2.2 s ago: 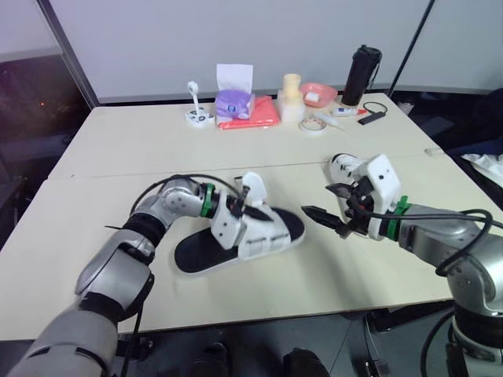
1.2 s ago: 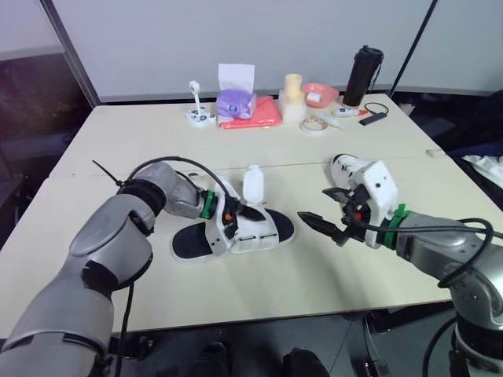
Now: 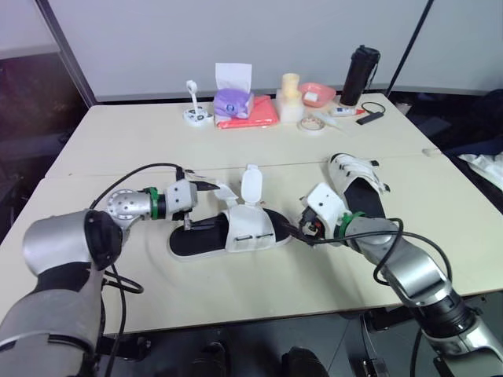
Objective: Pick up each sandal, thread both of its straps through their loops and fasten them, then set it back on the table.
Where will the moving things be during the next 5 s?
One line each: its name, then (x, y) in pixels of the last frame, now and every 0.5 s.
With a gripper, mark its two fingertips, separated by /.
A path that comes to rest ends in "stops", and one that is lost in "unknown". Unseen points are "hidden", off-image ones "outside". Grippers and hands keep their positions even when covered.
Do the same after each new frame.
left gripper: (221, 188)/(218, 225) (212, 204)/(211, 232) (213, 214)/(211, 238) (213, 216)/(212, 239) (215, 212)/(213, 233) (224, 202)/(218, 221) (233, 191)/(224, 209) (242, 170)/(233, 190) (242, 155)/(237, 176) (244, 150)/(239, 171) (247, 147)/(242, 166)
right gripper: (281, 224)/(296, 218) (272, 221)/(278, 227) (266, 228)/(268, 238) (263, 238)/(266, 245) stops

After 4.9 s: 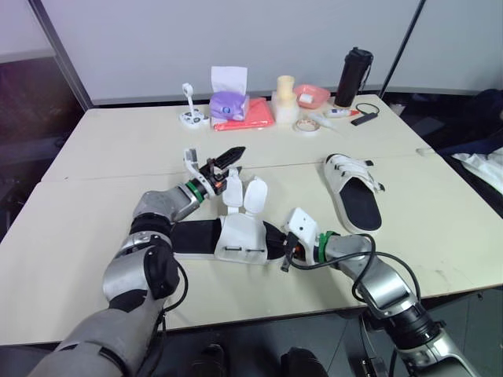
left gripper: (246, 147)/(241, 168) (250, 150)/(247, 159) (263, 198)/(261, 202) (245, 230)/(243, 233) (244, 231)/(242, 233) (241, 215)/(237, 237) (221, 200)/(218, 238) (201, 216)/(200, 252) (209, 249)/(213, 278) (219, 257)/(220, 266) (229, 246)/(229, 248)

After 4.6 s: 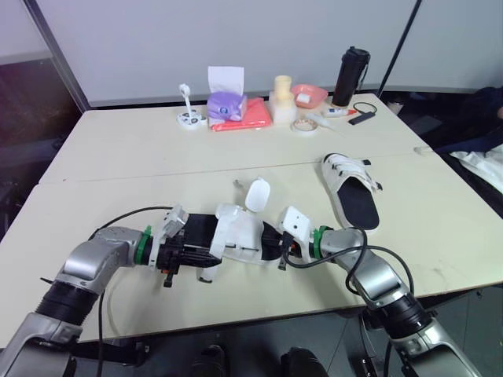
left gripper: (221, 259)/(222, 262) (231, 242)/(231, 245) (240, 225)/(241, 228) (250, 208)/(251, 210) (238, 213)/(237, 215) (231, 217)/(229, 219) (232, 212)/(231, 214) (235, 213)/(235, 216) (238, 214)/(238, 217) (238, 216)/(238, 218) (237, 227)/(237, 230)

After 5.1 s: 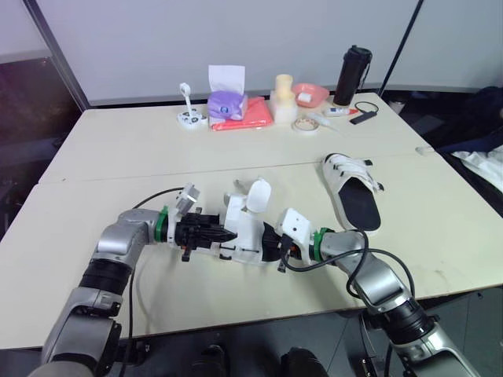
left gripper: (237, 234)/(237, 236) (216, 241)/(214, 262) (208, 248)/(206, 281) (219, 255)/(223, 288) (219, 274)/(222, 295) (217, 297)/(216, 302) (215, 304)/(213, 309) (239, 221)/(240, 225) (244, 210)/(247, 221) (244, 204)/(245, 212) (244, 198)/(244, 204)

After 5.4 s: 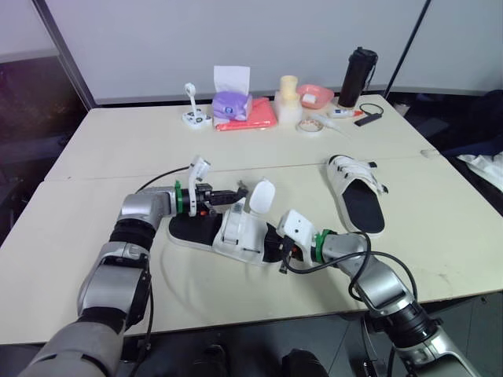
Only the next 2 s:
left gripper: (244, 193)/(243, 197) (248, 170)/(246, 174) (248, 178)/(246, 181) (248, 192)/(246, 196) (237, 198)/(242, 208)

